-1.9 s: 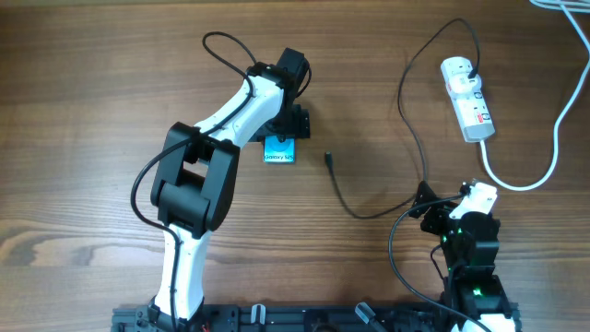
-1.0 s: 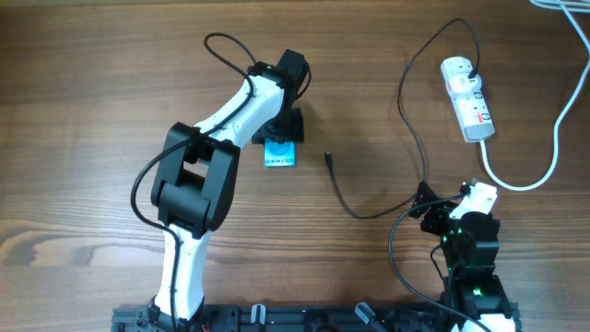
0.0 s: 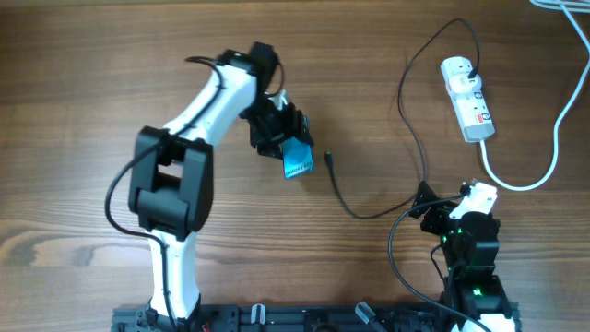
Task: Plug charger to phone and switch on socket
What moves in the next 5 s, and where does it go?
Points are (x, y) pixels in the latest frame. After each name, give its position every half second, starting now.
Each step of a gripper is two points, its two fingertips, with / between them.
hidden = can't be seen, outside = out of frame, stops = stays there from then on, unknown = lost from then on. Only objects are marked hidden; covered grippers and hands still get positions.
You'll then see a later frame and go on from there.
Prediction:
blue-screen Galaxy phone: (294, 147) (300, 118) (303, 101) (299, 98) (294, 95) hidden hidden hidden hidden hidden hidden
robot's left gripper: (288, 155)/(310, 145) (298, 123)/(306, 98) (298, 111)/(300, 84) (293, 108)/(294, 82) (293, 108)/(294, 81) (293, 108)/(294, 81) (293, 111)/(294, 82) (293, 112)/(294, 83) (293, 113)/(294, 84) (292, 115)/(294, 85) (292, 113)/(294, 80)
robot's right gripper: (423, 184)/(463, 197) (427, 180)/(466, 195) (441, 172)/(417, 204) (418, 127)/(418, 146) (332, 143)/(384, 137) (280, 118)/(334, 112) (277, 105)/(316, 107) (285, 104)/(304, 105) (286, 99)/(302, 100) (291, 99)/(297, 99) (292, 96)/(293, 96)

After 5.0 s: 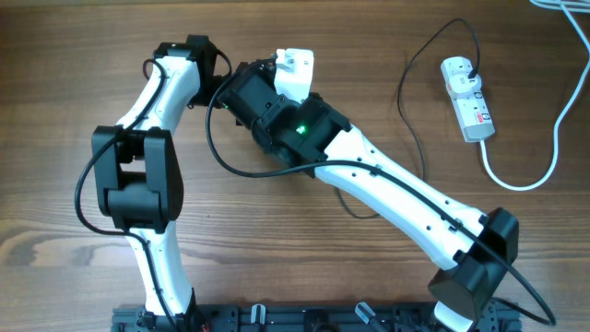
blue-screen Galaxy phone: hidden (302, 85) hidden hidden hidden hidden (281, 107) (270, 100) (245, 100) (220, 100) (215, 100)
robot's left gripper: (292, 113)/(294, 80) (288, 106)/(288, 74) (288, 104)/(288, 80) (294, 106)/(295, 89) (293, 97)/(294, 95) (293, 96)/(293, 95) (281, 111)/(281, 110) (258, 90)/(259, 90) (213, 96)/(213, 96) stops
robot's right gripper: (292, 96)/(293, 96) (308, 84)/(309, 85) (297, 100)/(298, 103) (297, 95)/(297, 97) (295, 97)/(296, 100) (286, 71)/(305, 118) (317, 86)/(371, 100) (328, 156)/(373, 159) (322, 182)/(364, 174) (331, 170)/(348, 167) (329, 167)/(340, 165)

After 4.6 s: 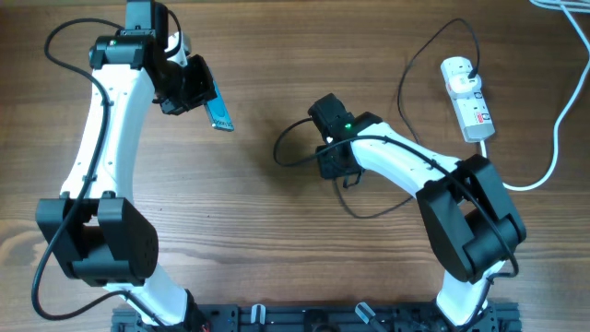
blue-screen Galaxy phone: (215, 100) (215, 100) (215, 100) (218, 95) (254, 57) (280, 60) (284, 58) (288, 57) (292, 55) stops
black charger cable plug: hidden hidden hidden hidden (305, 129) (278, 136) (285, 129) (291, 122) (296, 116) stops
robot's left gripper: (212, 97)/(213, 97) (212, 97)/(213, 97) (212, 97)/(213, 97) (215, 96)/(216, 95) (256, 59)/(256, 58) (283, 62)/(283, 61) (283, 61)/(283, 61) (287, 57)/(287, 56) (296, 58)/(296, 58) stops
robot's right gripper: (331, 168)/(346, 165) (330, 168)/(340, 166) (333, 168)/(337, 167) (333, 165)/(333, 165) (307, 142)/(307, 142) (281, 148)/(281, 147) (299, 132)/(299, 132) (298, 133)/(299, 133) (296, 131)/(297, 131) stops

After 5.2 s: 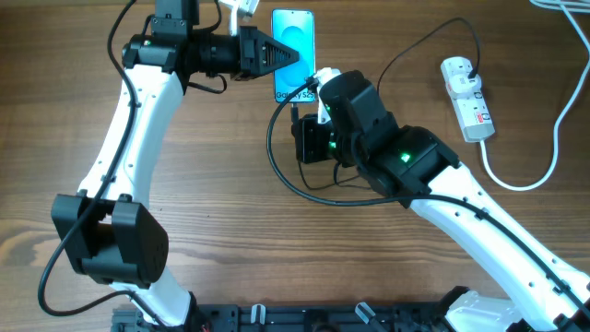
blue-screen Galaxy phone: (294, 55) (293, 56) (292, 55) (289, 57) (290, 72) (295, 95) (299, 119) (299, 126) (298, 129) stops
black charger cable plug: (295, 113) (295, 113) (294, 112) (290, 113) (291, 124) (295, 143) (299, 161) (299, 166) stops
robot's left gripper: (295, 58)/(296, 58) (295, 58)/(295, 58) (295, 58)/(295, 58) (290, 59)/(291, 58) (294, 67)/(294, 67) (288, 97)/(289, 97) (301, 124)/(302, 124) (302, 131)/(303, 130) (297, 132)/(301, 131) (290, 137)/(298, 135) (282, 135)/(295, 132)
robot's right gripper: (295, 128)/(296, 128) (297, 127)/(297, 127) (295, 125)/(296, 125) (292, 121)/(292, 121) (294, 99)/(305, 97) (332, 107)/(379, 116) (356, 125)/(405, 136) (355, 125)/(404, 136) (355, 125)/(404, 136) (354, 132)/(403, 143) (353, 134)/(402, 144)

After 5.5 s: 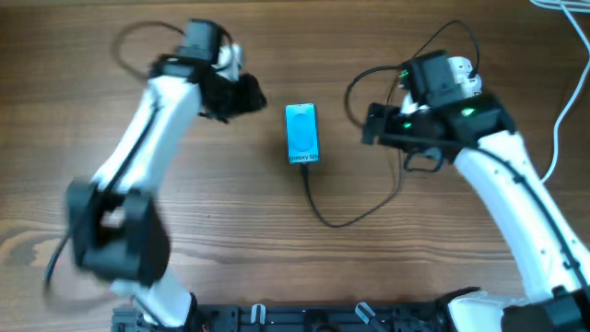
robot's left gripper: (247, 111)/(266, 106) (198, 71)/(248, 70) stops
robot's right gripper: (366, 130)/(412, 140) (457, 70)/(499, 93) (510, 67)/(548, 97) (501, 89)/(536, 116) (486, 90)/(522, 114) (483, 95)/(519, 118) (482, 93)/(517, 117) (481, 93)/(515, 117) (478, 95)/(511, 120) (478, 95)/(510, 120) (490, 96)/(518, 125)

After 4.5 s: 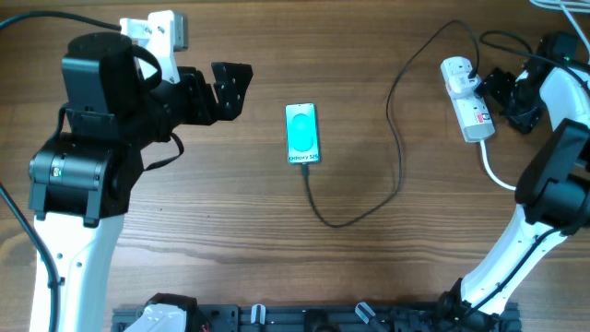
robot's right gripper: (478, 95)/(510, 120) (490, 96)/(518, 125) (479, 94)/(510, 122) (482, 93)/(511, 124) (521, 88)/(559, 128) (490, 194)/(533, 232) (491, 189)/(536, 224) (435, 183)/(491, 173) (415, 175)/(467, 160) (419, 172)/(471, 164) (426, 171)/(478, 166)

